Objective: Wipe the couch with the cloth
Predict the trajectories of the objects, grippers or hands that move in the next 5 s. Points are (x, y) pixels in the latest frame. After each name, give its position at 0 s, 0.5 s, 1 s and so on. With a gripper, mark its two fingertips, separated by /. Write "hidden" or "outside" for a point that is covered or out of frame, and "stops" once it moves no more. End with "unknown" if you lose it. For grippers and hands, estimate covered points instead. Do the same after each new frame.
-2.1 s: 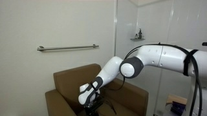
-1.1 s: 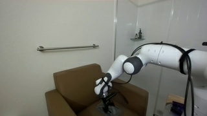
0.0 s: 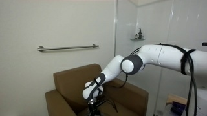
grey cloth: (96, 115) hidden (112, 114) (109, 113) (101, 114) hidden (101, 115) (105, 113) (109, 111) (107, 112) (106, 114)
gripper: outside outside outside (115, 114)/(115, 114) outside outside outside (114, 113)/(113, 113) (111, 115)/(110, 115) outside outside

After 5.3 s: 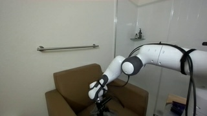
grey cloth: (104, 115) (114, 109) (104, 114) (104, 115) (105, 115) (105, 115) (103, 115) (104, 114) (108, 112) (111, 109) (112, 110)
gripper: outside (117, 112)/(116, 112) outside outside outside (113, 115)/(113, 115) outside outside outside (112, 112)/(112, 113) (114, 112)/(114, 113)

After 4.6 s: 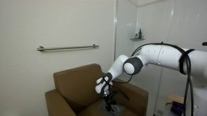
grey cloth: (112, 109) (111, 111) (96, 115) (102, 114) (107, 112) (112, 110) (108, 112) (104, 114) (105, 114) (110, 112) (105, 114)
gripper: (114, 112)/(114, 112) (112, 113)/(112, 114) outside outside (114, 115)/(113, 115) (114, 114)/(114, 114) outside outside outside (117, 114)/(117, 114) outside

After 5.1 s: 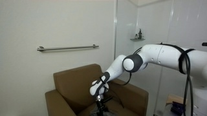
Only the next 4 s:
grey cloth: (103, 115) hidden (106, 113) (110, 110) (105, 109) (101, 110) stops
gripper: outside outside outside (113, 113)/(113, 113) (106, 112)/(106, 112) (101, 112)/(101, 112) (103, 110)/(101, 112) (104, 98)/(99, 101) (107, 93)/(102, 96)

